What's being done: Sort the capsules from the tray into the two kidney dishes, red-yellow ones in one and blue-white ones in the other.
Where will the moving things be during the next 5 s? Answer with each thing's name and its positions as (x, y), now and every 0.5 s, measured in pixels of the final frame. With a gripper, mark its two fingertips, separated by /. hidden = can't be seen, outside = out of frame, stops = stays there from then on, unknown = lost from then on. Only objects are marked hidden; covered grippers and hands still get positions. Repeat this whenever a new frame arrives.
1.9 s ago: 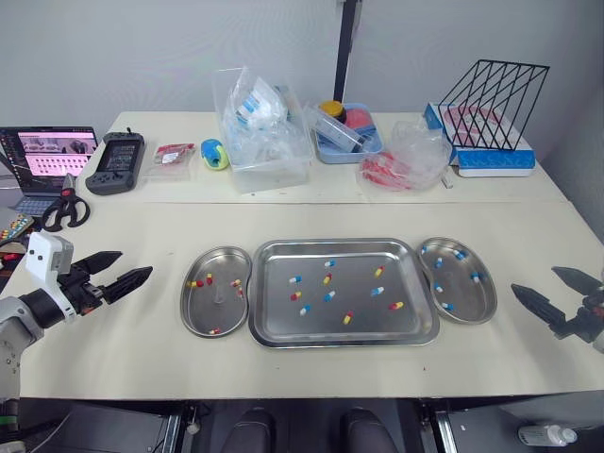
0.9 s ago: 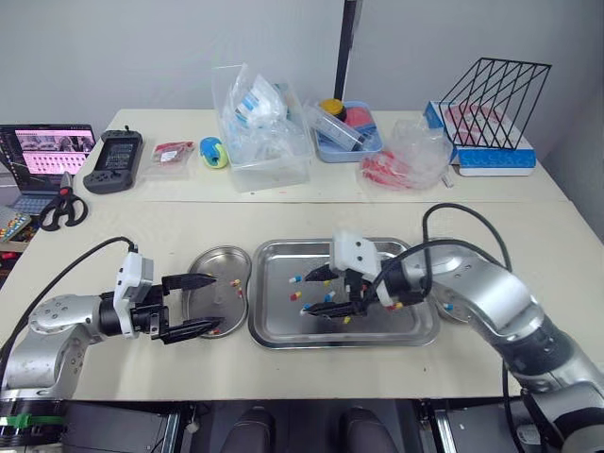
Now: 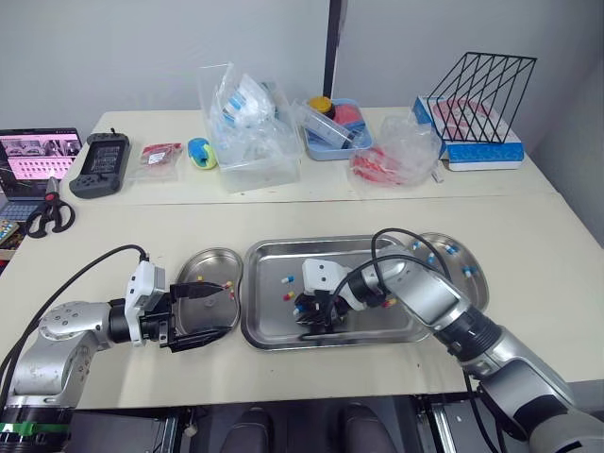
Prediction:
blue-white capsule: (298, 310) (296, 293) hidden hidden (441, 289) (441, 290) (441, 290) (441, 290) (443, 290) hidden hidden
left gripper: (225, 287)/(232, 327) (227, 285)/(235, 326) (226, 277)/(236, 315) (207, 265)/(220, 299) (162, 264)/(184, 290) (107, 275)/(139, 292) (101, 275)/(133, 292) (128, 262)/(158, 283) (254, 261)/(266, 301) (285, 278)/(293, 303) (297, 284)/(303, 306)
right gripper: (294, 300)/(296, 321) (294, 291)/(295, 296) (440, 265)/(439, 270) (490, 265)/(468, 281) (540, 277)/(502, 296) (567, 295)/(525, 308) (561, 292)/(519, 306) (513, 259)/(481, 284) (394, 258)/(382, 301) (383, 270)/(372, 312) (382, 274)/(369, 314)

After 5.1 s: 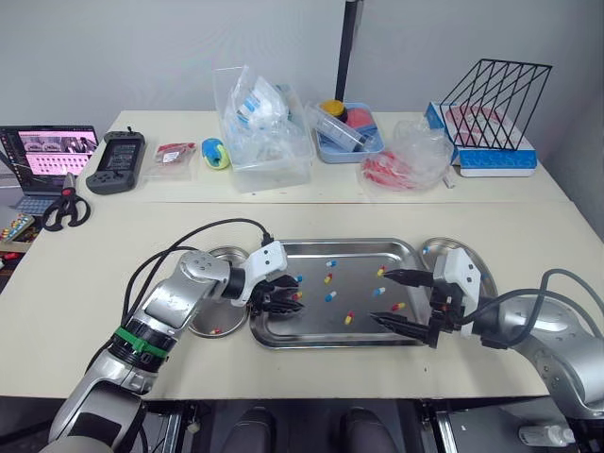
red-yellow capsule: (296, 296) hidden hidden (218, 310) (212, 318) (210, 319) (210, 318) (210, 317) (210, 317) (208, 318) (203, 320)
left gripper: (298, 285)/(304, 307) (301, 294)/(303, 300) (301, 277)/(303, 281) (233, 288)/(236, 299) (205, 257)/(216, 285) (171, 256)/(191, 283) (134, 265)/(163, 285) (108, 271)/(142, 287) (133, 260)/(163, 283) (197, 277)/(213, 311) (204, 284)/(220, 319)
right gripper: (382, 274)/(369, 314) (381, 271)/(367, 311) (382, 267)/(369, 307) (385, 265)/(371, 303) (416, 252)/(395, 287) (465, 259)/(436, 287) (516, 272)/(480, 291) (552, 280)/(511, 293) (480, 254)/(449, 279) (353, 250)/(344, 288) (306, 260)/(304, 287)

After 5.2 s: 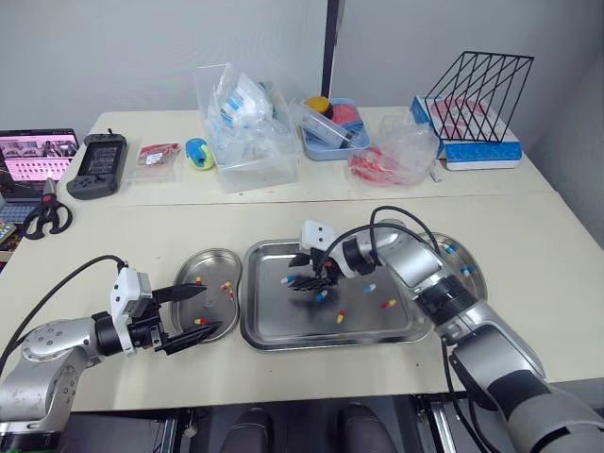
blue-white capsule: (287, 279) (287, 279) hidden hidden hidden (446, 295) stops
left gripper: (207, 287)/(223, 323) (209, 291)/(225, 327) (211, 291)/(228, 327) (211, 288)/(227, 324) (210, 287)/(225, 322) (206, 276)/(222, 310) (165, 272)/(188, 299) (115, 271)/(146, 290) (124, 268)/(154, 287) (149, 262)/(175, 285) (210, 259)/(227, 291)
right gripper: (288, 264)/(288, 286) (283, 272)/(283, 288) (284, 266)/(284, 272) (368, 253)/(368, 259) (444, 274)/(442, 278) (489, 272)/(461, 287) (526, 282)/(488, 297) (560, 297)/(518, 308) (561, 292)/(520, 303) (536, 281)/(499, 299) (478, 275)/(454, 307)

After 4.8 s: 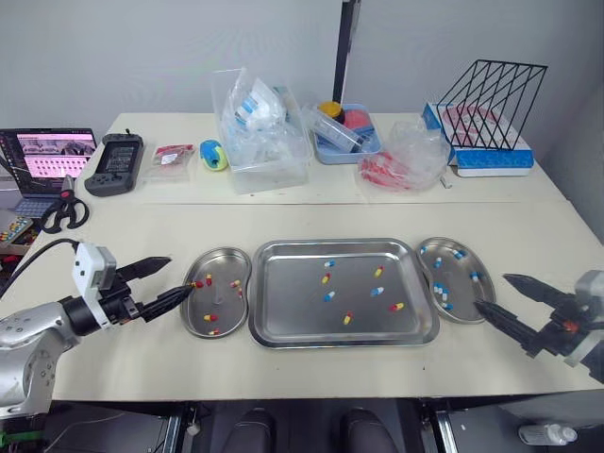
red-yellow capsule: (347, 318) (349, 318) (349, 318) (351, 318) (352, 318) (356, 318) (361, 320) (361, 319) (361, 318) hidden hidden
left gripper: (172, 259)/(193, 285) (268, 260)/(277, 300) (329, 284)/(336, 314) (349, 299)/(357, 323) (351, 305)/(356, 326) (354, 310)/(356, 322) (358, 309)/(360, 322) (363, 305)/(366, 329) (367, 309)/(369, 326) (368, 316)/(369, 321) (312, 308)/(315, 318)
right gripper: (503, 275)/(474, 302) (440, 276)/(425, 314) (416, 281)/(405, 321) (411, 287)/(398, 326) (409, 287)/(395, 326) (411, 285)/(396, 322) (414, 280)/(396, 316) (415, 277)/(396, 310) (416, 277)/(397, 310) stops

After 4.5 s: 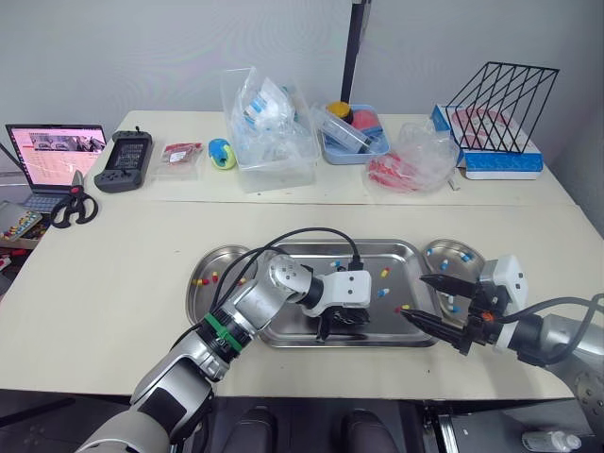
red-yellow capsule: hidden hidden hidden (200, 296) (200, 284) (200, 284) (199, 284) (199, 284) (198, 285) hidden hidden
left gripper: (368, 316)/(369, 321) (312, 308)/(315, 318) (257, 299)/(262, 315) (205, 284)/(213, 306) (162, 253)/(182, 282) (107, 266)/(141, 284) (103, 270)/(137, 286) (111, 263)/(144, 280) (187, 270)/(205, 301) (213, 276)/(227, 313) (222, 282)/(235, 322)
right gripper: (419, 277)/(399, 310) (419, 274)/(400, 307) (420, 271)/(401, 304) (430, 265)/(410, 297) (484, 259)/(457, 286) (546, 287)/(511, 303) (551, 290)/(514, 304) (538, 277)/(502, 293) (416, 262)/(402, 299) (368, 269)/(361, 303) (345, 280)/(341, 304)

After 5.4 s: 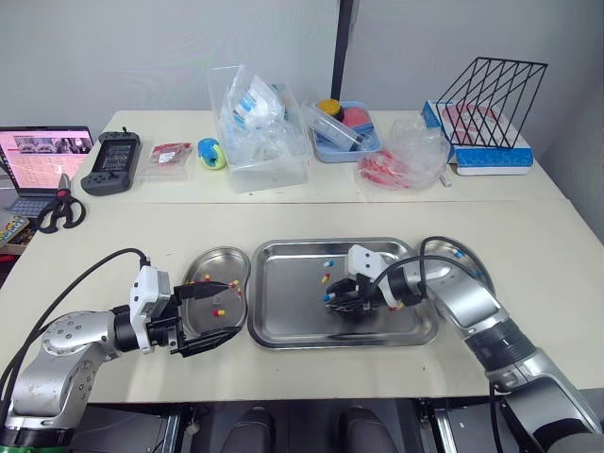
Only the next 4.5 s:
blue-white capsule: (328, 296) (332, 297) (460, 268) (457, 284) (455, 299) (452, 308) stops
left gripper: (230, 286)/(242, 328) (232, 282)/(243, 324) (234, 279)/(245, 321) (232, 278)/(244, 318) (229, 276)/(242, 316) (185, 269)/(206, 299) (114, 269)/(146, 287) (98, 274)/(132, 290) (152, 268)/(180, 289) (238, 258)/(258, 288)
right gripper: (327, 290)/(325, 306) (328, 294)/(327, 301) (459, 268)/(457, 273) (468, 264)/(456, 275) (478, 260)/(455, 278) (512, 270)/(478, 289) (548, 290)/(509, 305) (552, 293)/(514, 307) (512, 285)/(483, 308) (448, 275)/(431, 309)

